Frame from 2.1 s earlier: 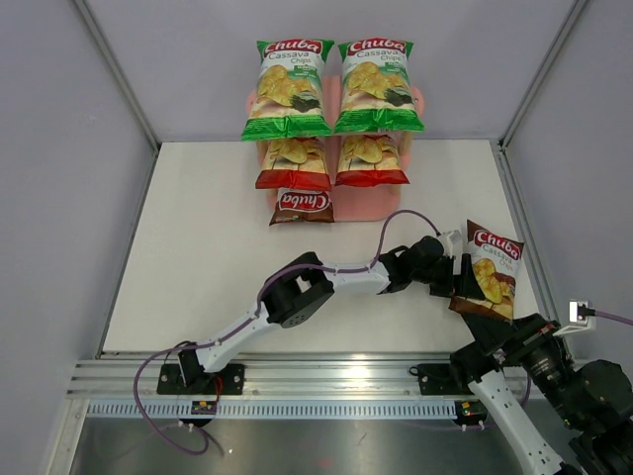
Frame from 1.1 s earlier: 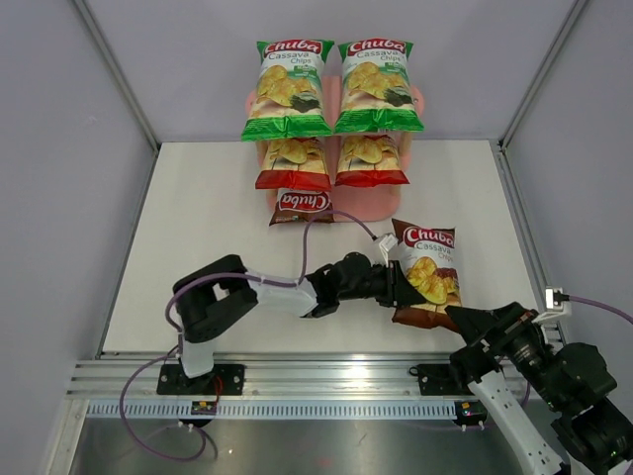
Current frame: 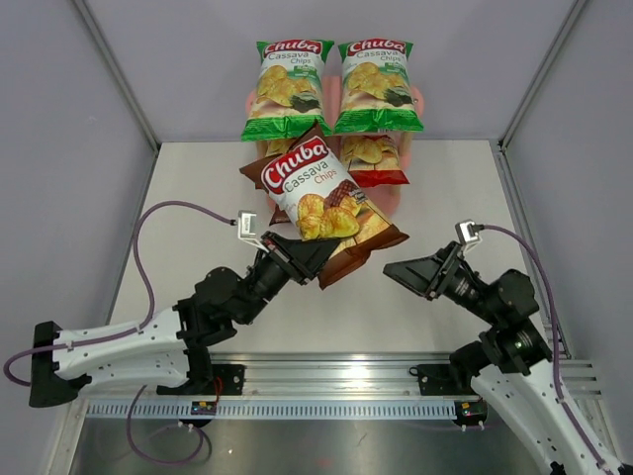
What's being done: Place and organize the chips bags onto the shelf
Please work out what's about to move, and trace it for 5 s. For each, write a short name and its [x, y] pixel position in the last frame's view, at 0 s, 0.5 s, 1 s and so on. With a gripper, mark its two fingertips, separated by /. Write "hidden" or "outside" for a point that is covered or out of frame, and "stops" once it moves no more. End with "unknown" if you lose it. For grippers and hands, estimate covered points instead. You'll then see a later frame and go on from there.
brown Chuba cassava chips bag: [321, 204] [298, 203] [285, 205] [293, 213] [308, 220] [335, 235] [353, 253] [351, 264] [363, 250] [377, 238] [380, 234]
robot's left gripper: [334, 237]/[337, 238] [317, 236]/[319, 237] [302, 238]/[304, 239] [310, 244]/[311, 244] [323, 253]/[324, 254] [323, 269]/[335, 275] [278, 287]/[302, 284] [265, 286]/[293, 282] [259, 286]/[288, 282] stops
robot's right gripper: [386, 265]/[385, 268] [343, 240]/[344, 238] [322, 240]/[331, 242] [324, 240]/[330, 240] [332, 241]/[335, 237] [352, 257]/[355, 250] [367, 277]/[370, 272] [363, 283]/[367, 281] [367, 269]/[371, 270] [379, 252]/[383, 256] [384, 247]/[388, 252]

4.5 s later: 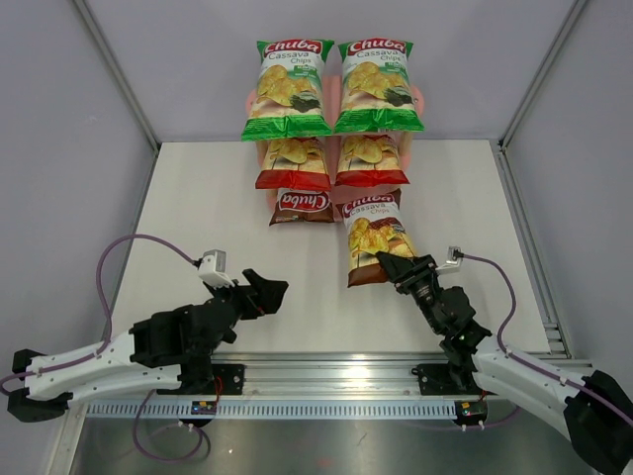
brown Chuba cassava chips bag: [377, 238] [381, 234] [370, 235] [368, 225] [369, 210] [365, 207] [368, 193] [366, 185] stops
robot's left gripper: [257, 286]/[285, 282] [257, 286]/[285, 281] [257, 287]/[287, 286] [248, 288]/[277, 286] [237, 290]/[266, 288] [234, 292]/[263, 289] [230, 289]/[259, 286] [225, 289]/[255, 287] [219, 290]/[248, 287] stops
robot's right gripper: [379, 252]/[383, 257] [384, 247]/[389, 252] [372, 244]/[377, 249] [370, 237]/[375, 242] [370, 223]/[375, 229] [372, 220]/[376, 226] [371, 207]/[374, 214] [366, 199]/[369, 207] [361, 194]/[366, 204] [362, 192]/[369, 210] [365, 203]/[375, 224]

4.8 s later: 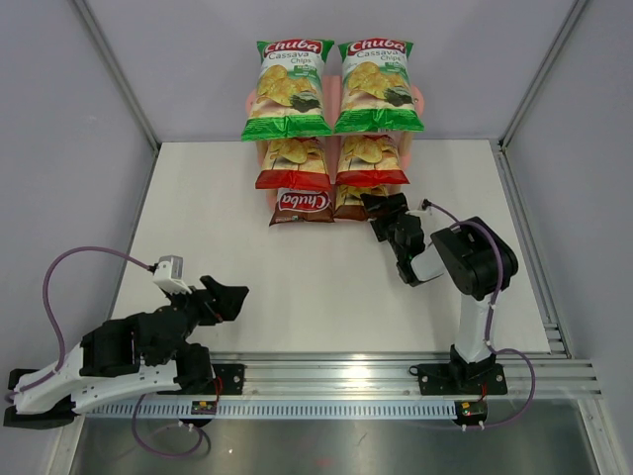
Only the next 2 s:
robot's left gripper: [217, 290]/[245, 287] [217, 292]/[252, 289] [209, 272]/[245, 261] [191, 260]/[225, 246] [175, 249]/[214, 245]
robot's right gripper: [364, 195]/[371, 215] [373, 215]/[385, 236] [417, 221]/[441, 235] [469, 236]/[509, 246] [470, 255]/[513, 260]

